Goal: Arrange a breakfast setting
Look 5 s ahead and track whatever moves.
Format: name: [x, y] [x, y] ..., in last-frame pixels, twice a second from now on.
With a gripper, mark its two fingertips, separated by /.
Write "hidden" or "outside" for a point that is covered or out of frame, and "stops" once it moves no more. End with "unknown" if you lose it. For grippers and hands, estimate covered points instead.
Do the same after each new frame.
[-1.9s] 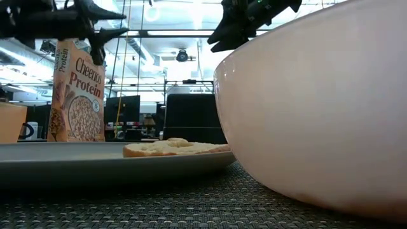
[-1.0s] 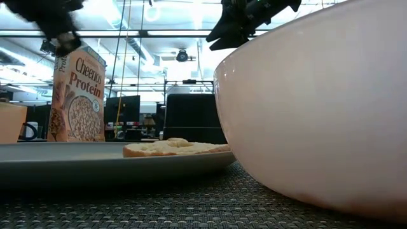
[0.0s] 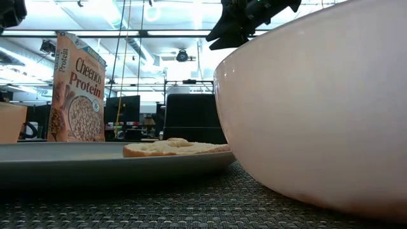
red and yellow apple: hidden hidden hidden hidden hidden hidden [15, 43] [45, 66] [49, 112] [46, 115] [46, 115]
robot's left gripper: outside outside outside outside outside outside outside [48, 28]/[46, 25] [52, 73]/[51, 71] [59, 76]/[50, 59] [84, 43]/[74, 13]
robot's right gripper: [205, 40]/[208, 48] [205, 40]/[208, 48] [205, 40]/[209, 48] [205, 40]/[209, 48] [205, 40]/[209, 48] [202, 36]/[206, 45] [199, 25]/[202, 35] [204, 5]/[206, 17] outside outside [238, 4]/[241, 13]

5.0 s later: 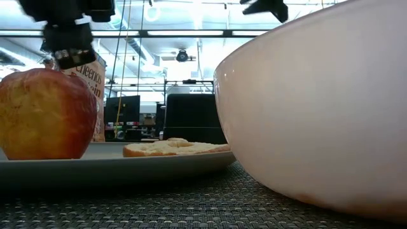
robot's left gripper: [84, 43]/[74, 13] [149, 18]/outside [153, 6]/outside [153, 8]/outside [155, 10]/outside [155, 10]/outside stops
robot's right gripper: [238, 4]/[241, 13] [260, 43]/[265, 47] [263, 73]/[270, 74] [259, 83]/[272, 84] [260, 93]/[273, 94] [260, 97]/[273, 98] [264, 98]/[273, 98] [267, 98]/[275, 98] [268, 86]/[276, 87] [274, 54]/[283, 56] [273, 5]/[276, 17]

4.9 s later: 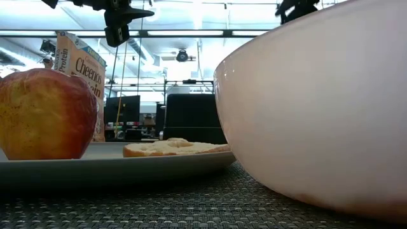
robot's left gripper: [152, 11]/outside [151, 8]/outside [149, 4]/outside [147, 2]/outside stops
robot's right gripper: [273, 16]/[279, 25] outside outside/[321, 13] outside/[352, 40] [364, 30]/[351, 71] [361, 53]/[351, 91] [356, 61]/[346, 97] [349, 67]/[340, 105] [356, 84]/[350, 121] [380, 104]/[369, 147] [399, 109]/[392, 151]

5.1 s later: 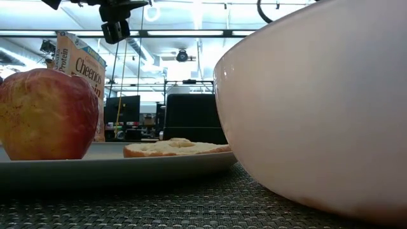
robot's left gripper: [146, 0]/outside outside outside outside outside outside [135, 6]/outside [118, 46]/[117, 44] [116, 54]/[116, 53] stops
robot's right gripper: [399, 110]/[388, 147] outside/[406, 118] outside outside outside/[392, 150] [389, 73]/[376, 90] [327, 50]/[326, 61] [329, 57]/[329, 58] [320, 54]/[320, 57] [324, 48]/[323, 51] [324, 47]/[323, 51]

